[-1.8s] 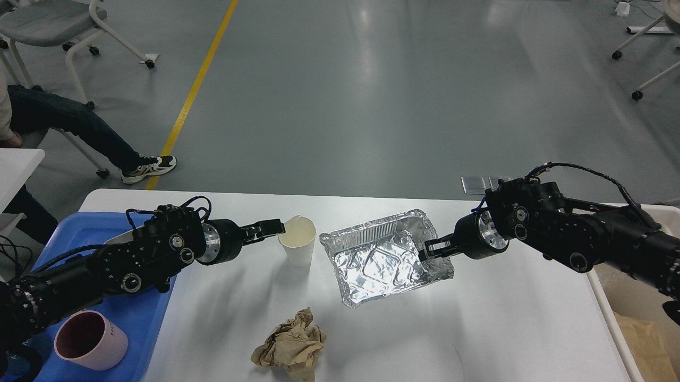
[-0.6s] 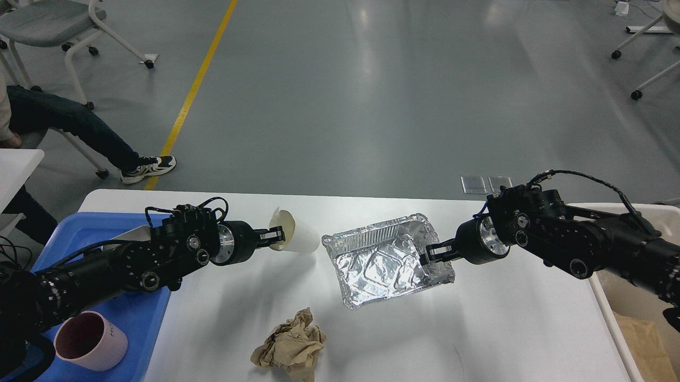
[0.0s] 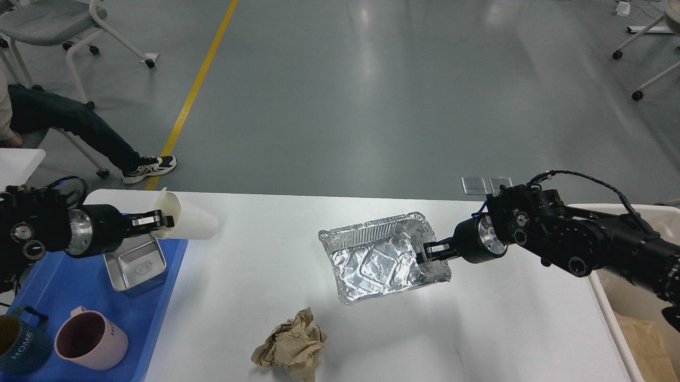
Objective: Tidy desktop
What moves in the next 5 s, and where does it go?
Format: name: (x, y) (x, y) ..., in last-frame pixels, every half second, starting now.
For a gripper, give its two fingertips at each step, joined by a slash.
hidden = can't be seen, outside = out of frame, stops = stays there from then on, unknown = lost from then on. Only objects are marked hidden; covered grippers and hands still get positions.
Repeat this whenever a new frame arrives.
white paper cup: (185, 216) (153, 187) (261, 187) (356, 199) (377, 234) (379, 250) (389, 254) (404, 253) (408, 253) stops
aluminium foil tray: (384, 257) (383, 257) (377, 259) (369, 262) (364, 263) (364, 263) (370, 261) (384, 259) (389, 258) stops
robot's left gripper: (174, 219)/(173, 219) (139, 189)/(138, 189) (262, 158)/(261, 157) (345, 189)/(345, 189) (371, 225)/(369, 224) (376, 241)/(345, 219) (389, 191)/(353, 180) (259, 57)/(243, 91) (124, 124)/(142, 163) (140, 153)/(148, 192) (131, 184)/(110, 212)
robot's right gripper: (415, 258)/(415, 258) (414, 258)/(414, 258) (404, 260)/(404, 260) (401, 261)/(401, 261) (395, 261)/(395, 261) (398, 261)/(398, 261) (400, 259)/(400, 259) (416, 263)/(416, 263) (421, 263)/(421, 263) stops

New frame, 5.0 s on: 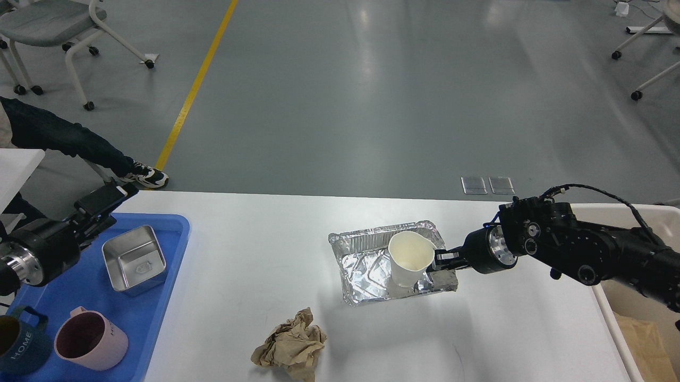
crumpled brown paper: (291, 346) (291, 346) (291, 346) (292, 346) (295, 346) (299, 345) (292, 327) (224, 294) (157, 243) (229, 207) (289, 214)
robot's left gripper: (131, 184)/(111, 212) (168, 246)/(141, 270) (258, 274)/(230, 288) (294, 341)/(262, 345) (292, 343)/(260, 346) (297, 346)/(288, 347) (298, 340)/(297, 340) (219, 305)/(219, 305) (138, 249)/(138, 249) (204, 199)/(202, 199) (294, 226)/(293, 226)

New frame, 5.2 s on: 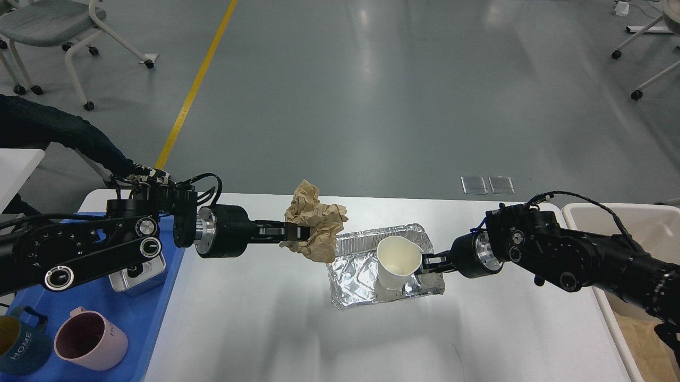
white paper cup: (397, 262) (396, 261) (400, 255) (409, 257) (433, 247) (473, 235) (568, 209) (649, 216) hidden hidden hidden
aluminium foil tray: (381, 266) (381, 266) (381, 265) (389, 261) (411, 247) (450, 230) (547, 199) (625, 200) (632, 278) hidden hidden
crumpled brown paper: (314, 223) (331, 241) (349, 245) (363, 259) (389, 243) (431, 225) (532, 188) (622, 189) (623, 271) hidden hidden
robot's left gripper: (309, 231)/(308, 231) (331, 252)/(328, 252) (360, 249)/(328, 249) (355, 233)/(323, 237) (302, 146)/(286, 176) (194, 114)/(223, 152) (138, 160)/(182, 185) (157, 183)/(200, 203) (158, 191)/(200, 212) (161, 188)/(202, 209) (157, 200)/(198, 220)
robot's right gripper: (413, 269)/(413, 269) (413, 267)/(413, 267) (412, 267)/(412, 267) (414, 267)/(414, 267) (423, 264)/(423, 264) (464, 253)/(464, 253) (557, 234)/(557, 234) (635, 243)/(635, 243) outside outside (612, 169)/(590, 203)

